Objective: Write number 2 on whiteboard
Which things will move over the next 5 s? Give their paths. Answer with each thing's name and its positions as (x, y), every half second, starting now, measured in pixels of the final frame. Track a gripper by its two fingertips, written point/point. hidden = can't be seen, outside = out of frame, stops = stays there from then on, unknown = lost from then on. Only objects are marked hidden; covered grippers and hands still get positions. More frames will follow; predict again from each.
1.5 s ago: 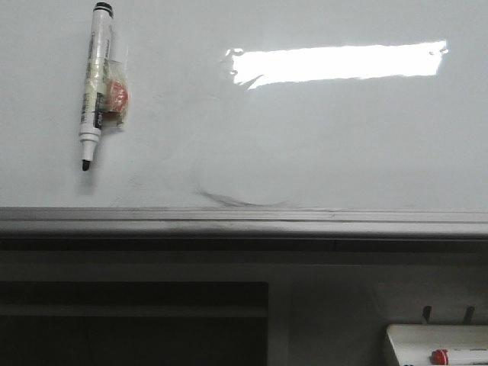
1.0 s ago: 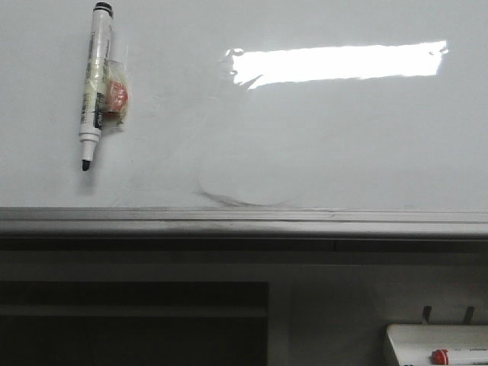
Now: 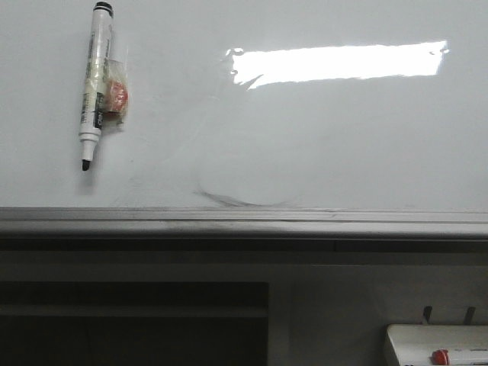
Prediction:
black whiteboard marker with taped red magnet: (98, 88) (98, 88) (98, 88) (98, 88) (98, 88) (98, 88) (98, 88) (98, 88) (98, 88) (98, 88) (123, 88)
left gripper: outside outside outside outside outside (26, 97)/(0, 114) (30, 70)/(1, 88) (27, 68)/(1, 85) (52, 97)/(29, 105) (100, 131)/(76, 127) (135, 147)/(114, 138)

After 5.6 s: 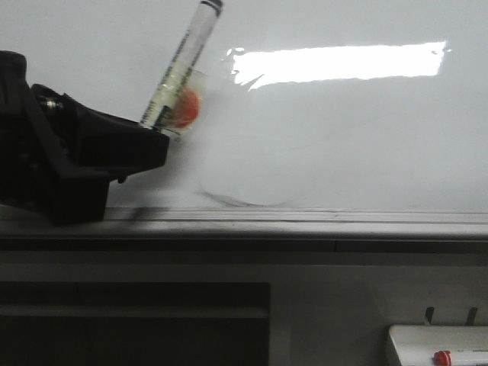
black whiteboard marker with taped red magnet: (172, 89) (273, 148) (265, 151) (258, 153) (242, 99) (227, 46) (212, 22) (213, 43) (227, 63) (238, 96) (271, 123)
left gripper: (166, 150)/(152, 142) (213, 233)/(200, 194) (210, 231)/(196, 189) (209, 221)/(195, 180) outside outside outside outside outside outside outside
right gripper: outside outside (278, 133)/(296, 134) (265, 145)/(284, 137) (253, 89)/(271, 84) (240, 33)/(259, 32) (222, 4)/(243, 7) (219, 22)/(240, 25) (232, 43)/(253, 45) (244, 78)/(265, 79) (278, 107)/(299, 107)

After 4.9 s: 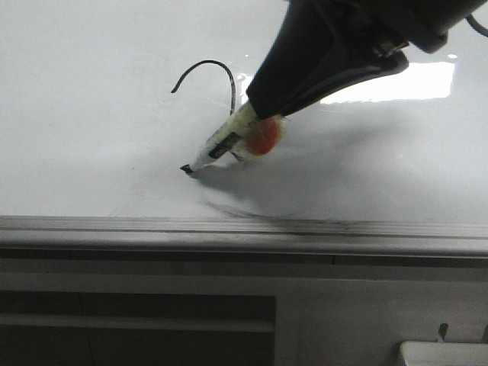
black whiteboard marker with taped red magnet: (248, 122) (366, 127) (187, 61) (134, 55) (81, 48) (52, 58) (91, 101) (88, 104) stops
left gripper: outside outside (43, 30)/(0, 42) (53, 55)/(19, 66) (62, 80)/(38, 89) (72, 107)/(53, 119) (110, 137)/(88, 147) (136, 117)/(69, 143) outside outside outside
right gripper: (254, 105)/(274, 105) (374, 112)/(396, 113) (200, 30)/(230, 29) outside outside outside outside outside outside outside outside

